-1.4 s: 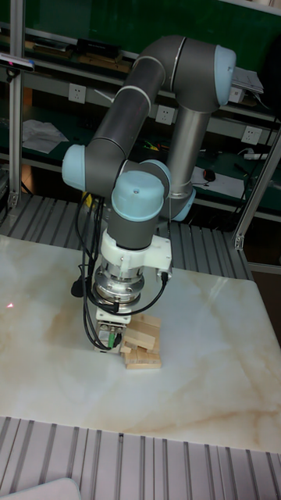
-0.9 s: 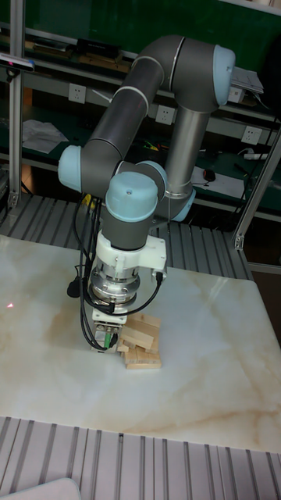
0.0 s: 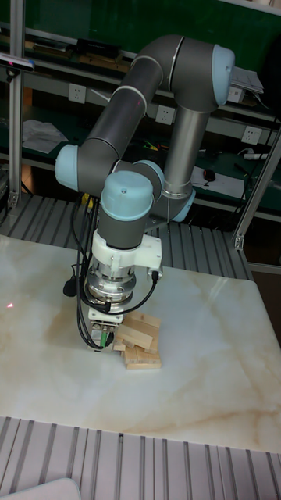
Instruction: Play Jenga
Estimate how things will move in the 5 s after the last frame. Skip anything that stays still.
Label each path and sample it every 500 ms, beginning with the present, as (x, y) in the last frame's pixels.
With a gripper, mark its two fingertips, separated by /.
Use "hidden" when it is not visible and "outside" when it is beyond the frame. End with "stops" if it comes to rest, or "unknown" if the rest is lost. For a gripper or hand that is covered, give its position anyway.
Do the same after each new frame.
light wooden Jenga block: (109, 343) (104, 342) (99, 340) (90, 337) (82, 334) (79, 330) (77, 329) (80, 335) (80, 339) (78, 344) (77, 350)
robot gripper: (98, 350)/(101, 337) (94, 349)/(96, 335) (88, 347)/(91, 334) (79, 344)/(82, 331) (71, 340)/(75, 327) (68, 336)/(72, 323) (65, 333)/(70, 321) (68, 340)/(72, 327) (68, 345)/(72, 332) (67, 350)/(71, 337) (67, 355)/(70, 342)

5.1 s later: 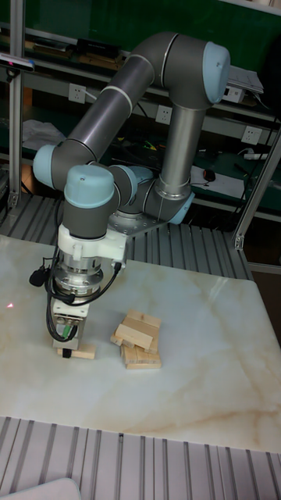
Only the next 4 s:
darker wooden Jenga block: (140, 327) (140, 327) (140, 327) (140, 327) (140, 327) (140, 327) (144, 329) (147, 330) (150, 332)
robot gripper: (67, 356)/(70, 343) (69, 354)/(72, 338) (71, 352)/(75, 333) (79, 346)/(83, 327) (88, 337)/(93, 319) (114, 339)/(119, 320) (113, 335)/(118, 316) (112, 331)/(118, 313) (112, 327)/(117, 309)

